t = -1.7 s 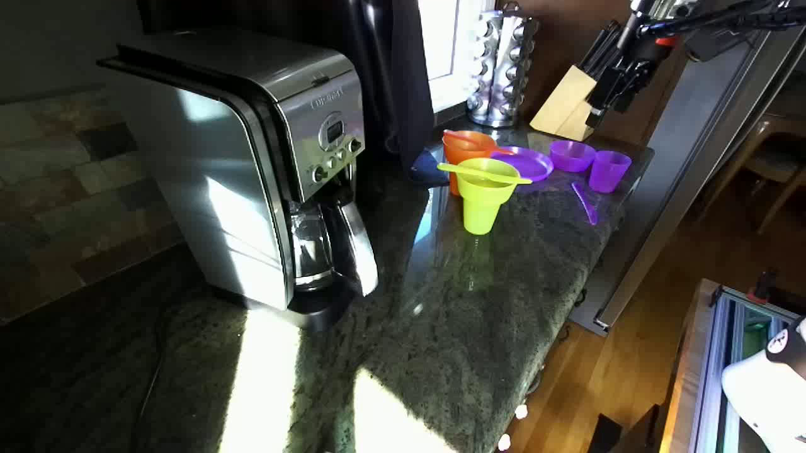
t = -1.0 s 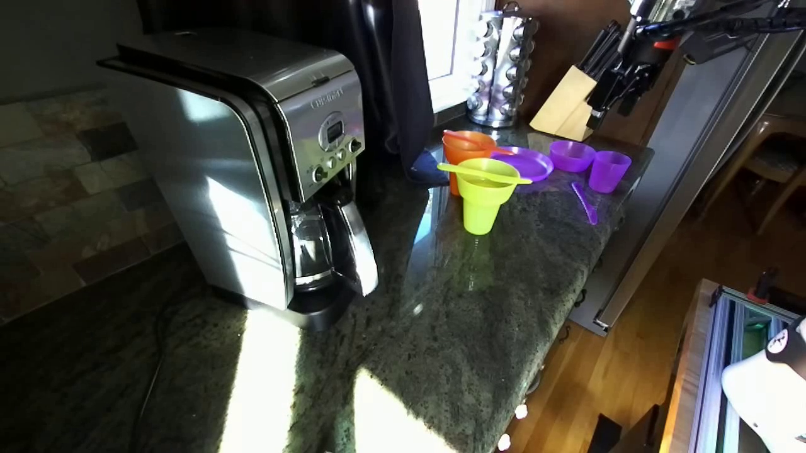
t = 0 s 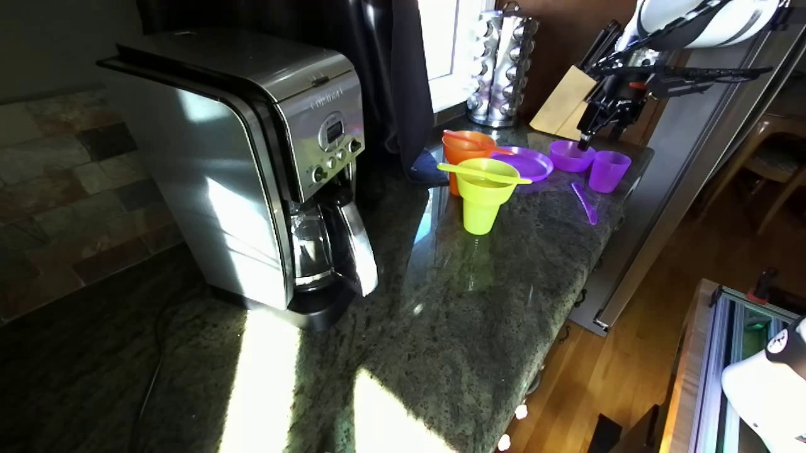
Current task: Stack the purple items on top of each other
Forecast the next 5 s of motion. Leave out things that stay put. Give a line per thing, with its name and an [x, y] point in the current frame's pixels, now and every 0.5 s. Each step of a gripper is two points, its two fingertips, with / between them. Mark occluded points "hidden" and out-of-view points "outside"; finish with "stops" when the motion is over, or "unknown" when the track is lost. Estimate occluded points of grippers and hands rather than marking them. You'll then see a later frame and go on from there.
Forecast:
purple cup: [608, 171] [608, 171] [608, 171] [607, 173] [601, 176] [584, 170] [571, 177] [559, 187] stops
gripper: [610, 142]/[583, 150] [606, 149]/[579, 157] [607, 156]/[580, 164] [601, 172]/[585, 177] [591, 174]/[590, 174] [578, 170]/[576, 171] [558, 175]/[557, 176] [553, 188]/[552, 190] [555, 178]/[548, 191] [568, 143]/[552, 159] [600, 117]/[575, 122]

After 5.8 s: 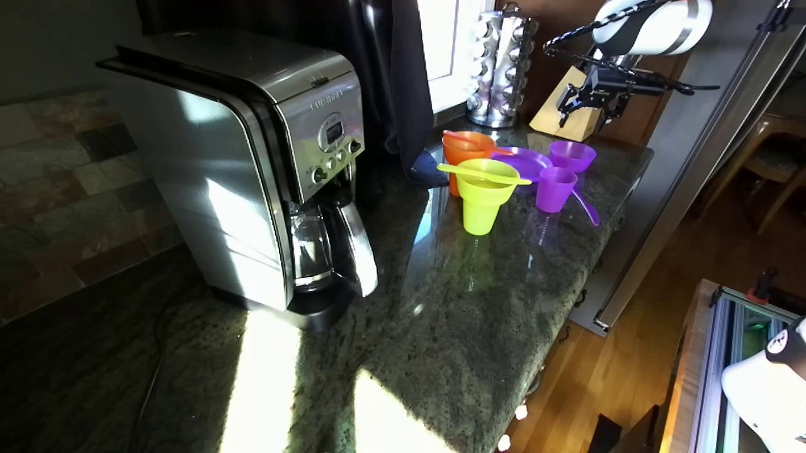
purple bowl: [572, 156] [572, 156] [570, 155] [567, 155] [566, 146] [565, 137] [568, 139] [574, 151] [576, 157] [574, 156] [569, 158]
gripper: [596, 129]/[563, 126] [599, 146]/[565, 142] [602, 155]/[571, 152] [591, 163]/[579, 162] [587, 151]/[585, 151] [585, 132]/[584, 132] [584, 134]/[583, 134] [583, 146]/[582, 146] [583, 151]/[583, 151] stops

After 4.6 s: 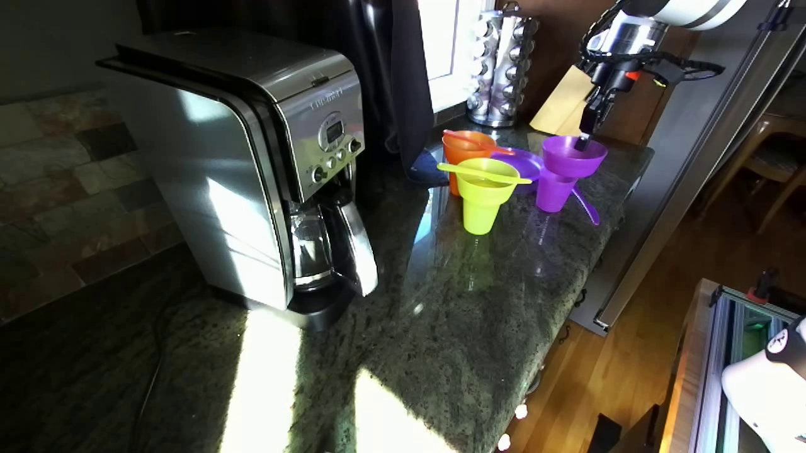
gripper: [580, 150]/[580, 150] [577, 152]/[576, 152] [576, 154]/[575, 154] [574, 155]/[573, 155] [573, 155]/[572, 156] [575, 155]/[570, 156] [585, 145]/[569, 147] [610, 134]/[583, 131] [630, 139]/[597, 135] [621, 154]/[587, 152] [606, 167]/[572, 165]

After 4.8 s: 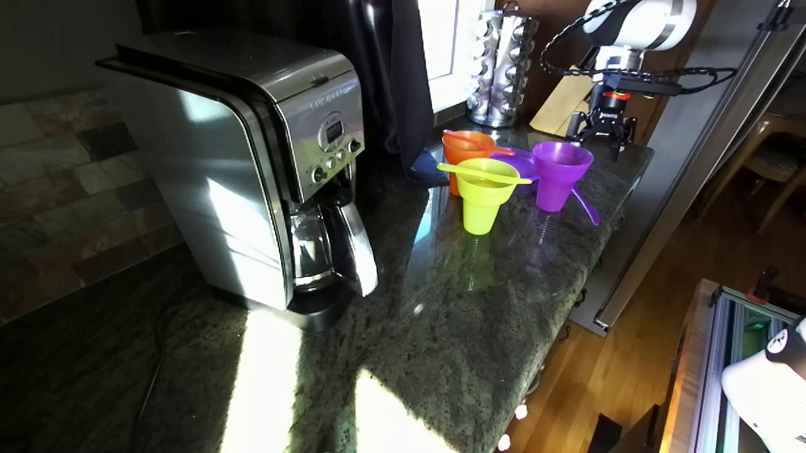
gripper: [611, 162]/[578, 160] [602, 173]/[570, 170] [593, 184]/[563, 181] [581, 188]/[567, 186] [577, 183]/[574, 183] [579, 182]/[578, 182] [585, 182]/[567, 180] [583, 181]/[553, 177] [575, 187]/[559, 186] [569, 183]/[566, 183] [569, 184]/[569, 184]

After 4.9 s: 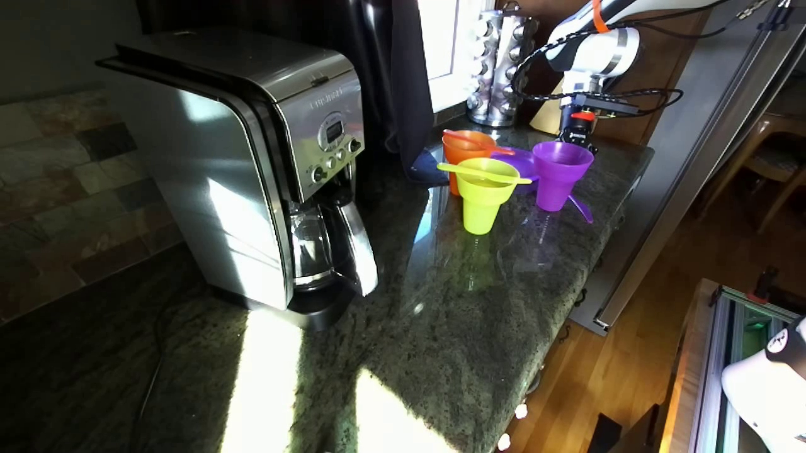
purple plastic knife: [577, 203] [577, 203] [577, 203] [577, 203] [577, 203] [578, 201] [578, 200] [580, 199] [598, 187] [619, 167] [615, 143]
gripper: [569, 183]/[569, 183] [574, 184]/[564, 184] [579, 183]/[553, 181] [579, 187]/[549, 185] [578, 188]/[555, 188] [577, 190]/[558, 189] [577, 191]/[559, 191] [569, 190]/[565, 190] [578, 188]/[575, 188] [607, 161]/[604, 160] [600, 134]/[598, 133]

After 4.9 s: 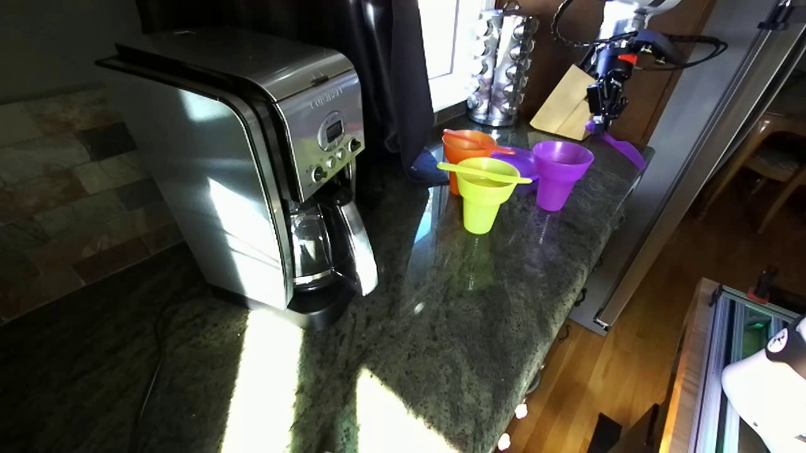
purple plastic knife: [617, 145] [602, 131] [593, 134] [584, 138] [576, 142] [573, 146] [571, 149] [567, 157] stops
gripper: [602, 137]/[600, 136] [587, 122]/[586, 121] [571, 122]/[570, 120] [563, 128]/[562, 127] [559, 134]/[558, 132] [557, 138]/[556, 137] [557, 139]/[556, 137] [561, 141]/[553, 133] [566, 136]/[550, 120] [583, 115]/[559, 100] [597, 105]/[568, 97]

